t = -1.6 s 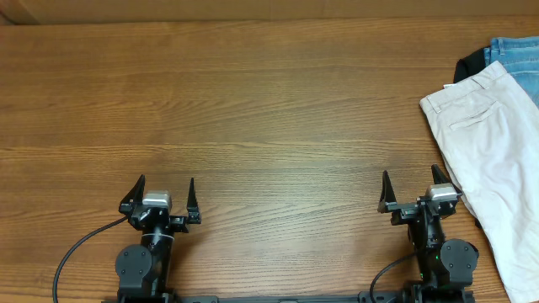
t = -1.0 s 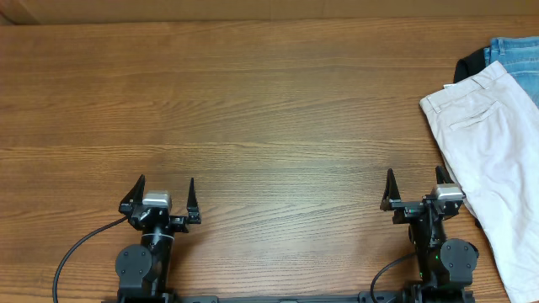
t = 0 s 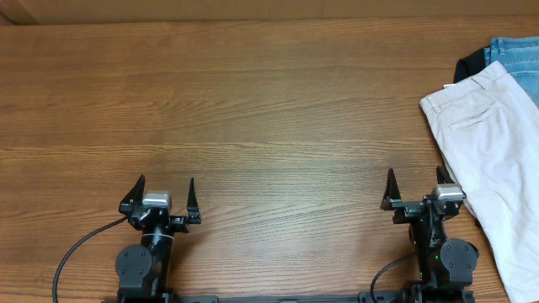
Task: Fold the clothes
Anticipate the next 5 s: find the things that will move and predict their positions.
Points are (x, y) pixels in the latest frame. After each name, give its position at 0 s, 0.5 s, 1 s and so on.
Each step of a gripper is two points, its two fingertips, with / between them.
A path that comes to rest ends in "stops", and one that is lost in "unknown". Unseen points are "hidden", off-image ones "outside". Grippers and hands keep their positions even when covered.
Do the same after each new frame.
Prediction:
robot's right gripper: (390, 170)/(436, 168) (390, 170)/(436, 168) (359, 188)/(397, 165) (386, 160)/(434, 145) (415, 78)/(462, 80) (426, 70)/(472, 68) (423, 101)/(466, 96) (413, 123)/(451, 112) (421, 127)/(456, 115) (435, 123)/(450, 118) (435, 126)/(454, 120)

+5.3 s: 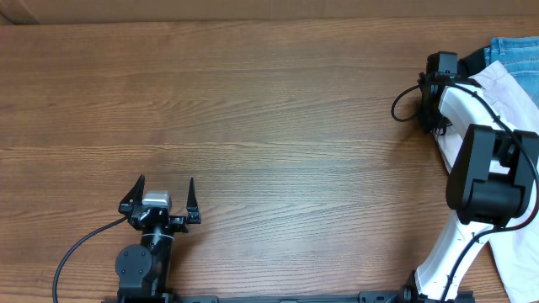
beige shorts: (502, 168) (502, 168) (502, 168) (502, 168) (502, 168) (502, 168) (503, 167) (472, 175) (426, 176) (406, 169) (407, 165)
blue jeans: (522, 76) (522, 76) (522, 76) (522, 76) (522, 76) (522, 76) (522, 76) (514, 115) (488, 146) (472, 156) (472, 156)
black shirt: (494, 126) (494, 126) (494, 126) (494, 126) (494, 126) (494, 126) (494, 126) (467, 125) (416, 122) (388, 120) (388, 120)
robot's right gripper: (432, 126)/(455, 119) (428, 125)/(463, 114) (422, 122)/(459, 112) (419, 124)/(455, 116) (432, 121)/(450, 117) (443, 119)/(444, 118) (443, 110)/(445, 110) (412, 98)/(414, 98) (327, 100)/(328, 99) (348, 89)/(349, 88) (353, 77)/(358, 76)

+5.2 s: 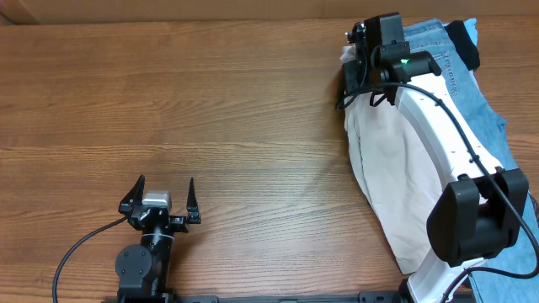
beige shorts: (407, 165) (396, 161) (347, 159) (322, 163) (304, 168) (287, 173) stops
blue jeans: (472, 156) (472, 156) (472, 156) (472, 156) (472, 156) (472, 156) (478, 157) (484, 159) (490, 162) (507, 169) (520, 175)
black shirt: (388, 120) (388, 120) (388, 120) (388, 120) (388, 120) (388, 120) (393, 122) (399, 126) (405, 130) (439, 133) (466, 135)
robot's right gripper: (351, 77)/(357, 76) (342, 72)/(343, 71) (253, 98)/(254, 97) (216, 118)/(218, 116) (223, 110)/(241, 103) (388, 51)/(388, 51) (373, 86)/(373, 86) (382, 96)/(382, 96) (430, 104)/(430, 104) (490, 111)/(490, 111) (513, 101)/(522, 106)

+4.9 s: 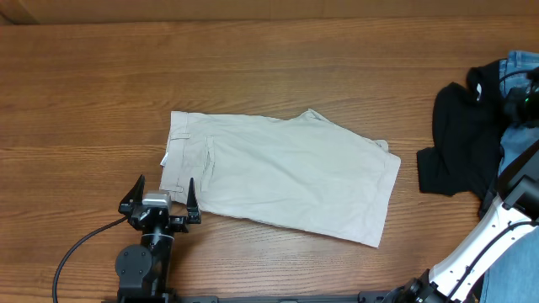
blue jeans: (520, 175) (520, 175) (520, 174) (523, 171) (525, 167) (528, 165) stops
black shirt: (467, 136) (466, 135) (467, 135) (471, 135) (475, 135) stops
robot's left gripper: (145, 177)/(191, 179) (145, 177)/(191, 179) (145, 177)/(191, 179) (145, 177)/(191, 179) (145, 177)/(191, 179) (145, 177)/(191, 179) (145, 177)/(191, 179) (145, 177)/(191, 179) (146, 176)/(192, 179) (160, 166)/(208, 181) (189, 140)/(229, 165)
robot's right gripper: (505, 112)/(514, 117) (537, 112)/(537, 112) outside outside outside outside (518, 50)/outside (402, 92)/(435, 114) (351, 105)/(390, 120) (350, 101)/(389, 114) (350, 100)/(389, 114)

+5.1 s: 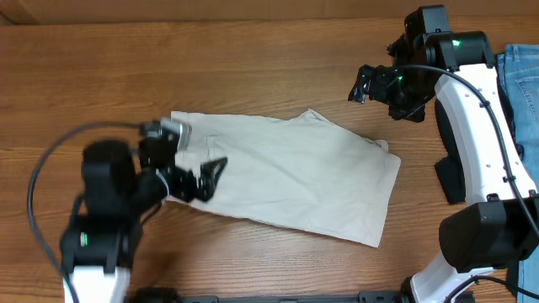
beige shorts: (284, 174) (284, 174) (284, 174) (284, 174) (283, 175) (283, 175) (283, 175) (283, 175) (282, 175) (281, 173) (275, 163)
robot's left gripper: (185, 143)/(225, 160) (187, 146)/(223, 150) (208, 163)/(214, 163) (209, 166)/(209, 166) (208, 169)/(208, 169) (208, 169)/(208, 169) (207, 169)/(207, 169) (207, 169)/(207, 169) (206, 170)/(207, 170) (206, 170)/(207, 170) (202, 171)/(202, 171)
robot's right gripper: (350, 100)/(389, 113) (354, 101)/(386, 112) (371, 133)/(372, 133) (353, 154)/(353, 154) (348, 150)/(348, 150) (352, 131)/(352, 131) (370, 128)/(370, 128) (385, 145)/(385, 145) (358, 178)/(358, 178) (349, 171)/(349, 171) (349, 140)/(349, 140)

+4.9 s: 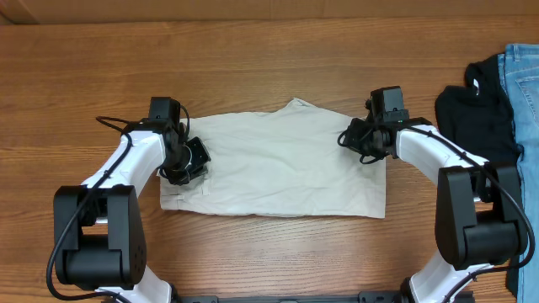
beige shorts: (277, 163) (266, 163) (262, 163) (262, 163) (262, 163) (262, 163) (262, 163) (263, 163) (261, 162) (238, 157) (215, 152)
robot's left gripper: (205, 171)/(205, 171) (188, 175)/(188, 175) (185, 179)/(187, 177) (163, 176)/(184, 163) (127, 179)/(159, 157) (144, 178)/(171, 160) (127, 176)/(152, 158) (145, 168)/(163, 152) (162, 164)/(163, 164) (143, 151)/(143, 151) (118, 120)/(118, 120)
robot's right gripper: (349, 142)/(349, 142) (348, 129)/(351, 130) (339, 102)/(374, 115) (345, 109)/(381, 123) (352, 115)/(389, 127) (351, 116)/(387, 128) (351, 115)/(387, 127) (350, 115)/(387, 127) (350, 115)/(386, 127) (350, 120)/(386, 131) (330, 129)/(345, 133)

